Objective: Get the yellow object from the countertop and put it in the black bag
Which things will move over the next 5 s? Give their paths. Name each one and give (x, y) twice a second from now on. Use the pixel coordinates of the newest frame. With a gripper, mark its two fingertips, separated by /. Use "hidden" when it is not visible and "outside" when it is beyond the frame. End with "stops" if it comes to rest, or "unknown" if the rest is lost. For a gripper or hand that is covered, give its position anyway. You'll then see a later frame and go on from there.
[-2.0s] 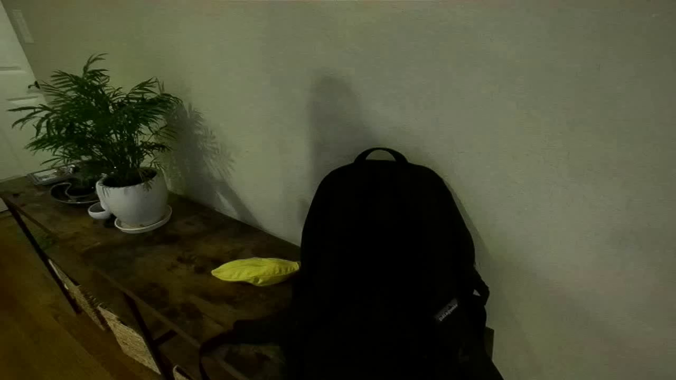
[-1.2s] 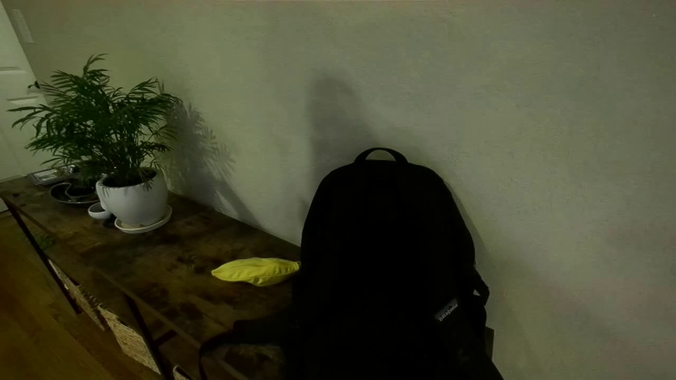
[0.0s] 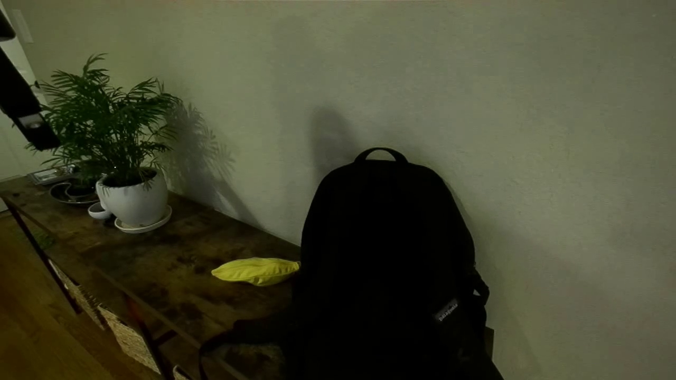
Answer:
gripper: (55, 142)/(45, 136) (88, 186)/(74, 172) (149, 223)/(136, 202) (213, 239)/(207, 216) (228, 233)/(224, 213) (232, 236)/(227, 216) (250, 260)/(246, 239) (259, 270)/(258, 246) (267, 279)/(267, 253) (270, 278)/(269, 253) (260, 280)/(258, 254)

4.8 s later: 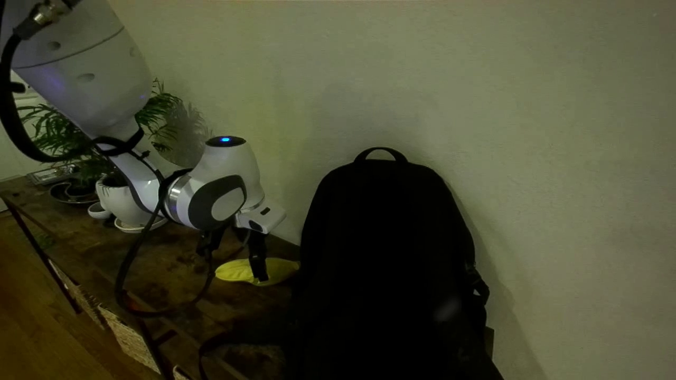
yellow plush banana: (258, 271) (256, 271) (259, 271) (261, 269) (255, 261) (249, 253) (254, 230) (268, 206) (286, 199) (304, 192) (317, 189)
gripper: (265, 278)/(263, 253) (259, 285)/(256, 260) (265, 283)/(260, 262) (267, 277)/(264, 264) (266, 271)/(264, 264) (258, 255)/(256, 252) (261, 231)/(259, 228) (282, 205)/(279, 203) (308, 190)/(305, 188) (322, 190)/(320, 189) (330, 189)/(329, 188)

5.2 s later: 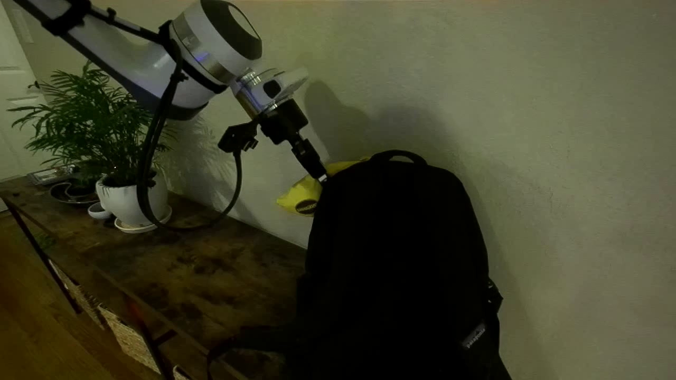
yellow plush banana: (320, 189) (339, 201) hidden hidden hidden hidden hidden hidden hidden hidden hidden
black backpack: (395, 282) (396, 285) (395, 286) (395, 286) (394, 285) (391, 284) (372, 278) (352, 275) (346, 276) stops
gripper: (333, 191)/(332, 189) (357, 203)/(356, 202) (364, 232)/(363, 230) (373, 241)/(372, 239) (376, 241)/(372, 238) (371, 222)/(361, 216) (342, 198)/(330, 191) (316, 187)/(297, 181) (308, 188)/(282, 182) (287, 176)/(260, 170) (257, 183)/(231, 174)

